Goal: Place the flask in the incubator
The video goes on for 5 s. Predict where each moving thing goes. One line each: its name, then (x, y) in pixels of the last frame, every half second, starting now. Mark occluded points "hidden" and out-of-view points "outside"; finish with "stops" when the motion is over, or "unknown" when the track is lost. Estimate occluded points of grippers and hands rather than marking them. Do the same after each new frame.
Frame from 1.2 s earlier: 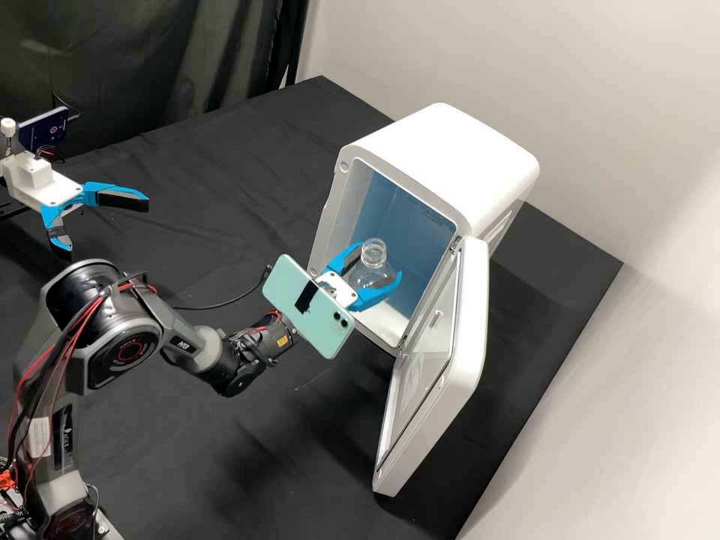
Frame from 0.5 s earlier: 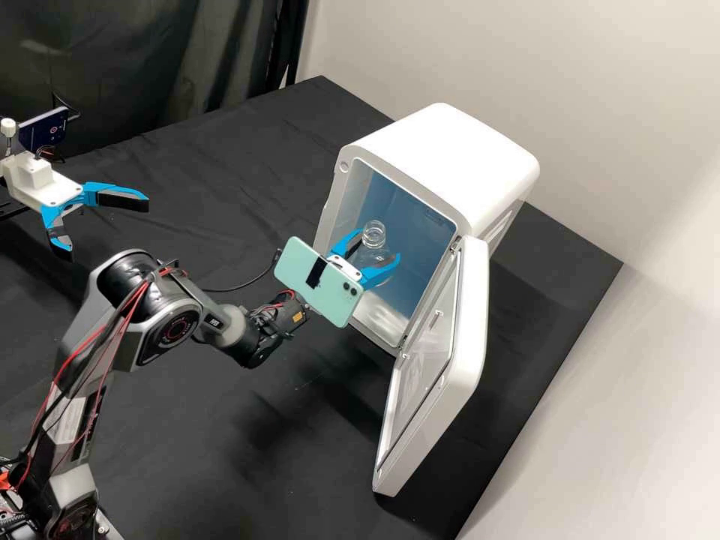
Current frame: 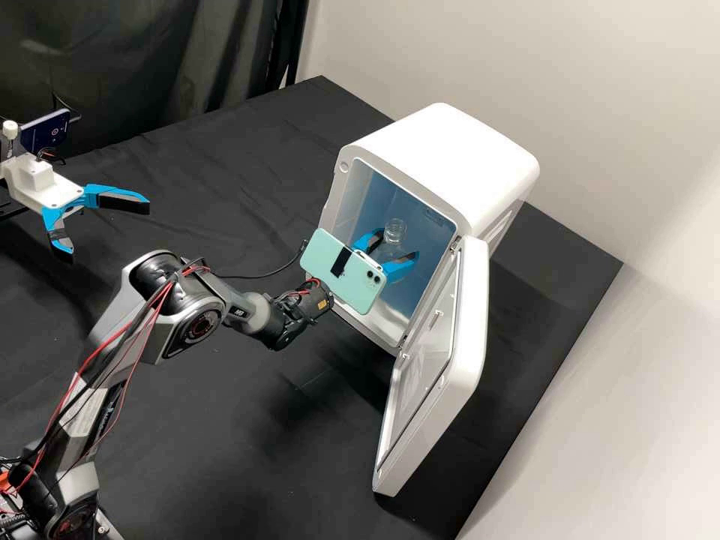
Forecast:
clear flask: (388, 251) (398, 249) (404, 256) (408, 266) (407, 268) (405, 269) stops
robot's right gripper: (395, 255) (409, 250) (416, 270) (415, 270) (405, 277) (405, 276) (405, 276) (402, 279) (402, 279) (402, 279) (390, 284)

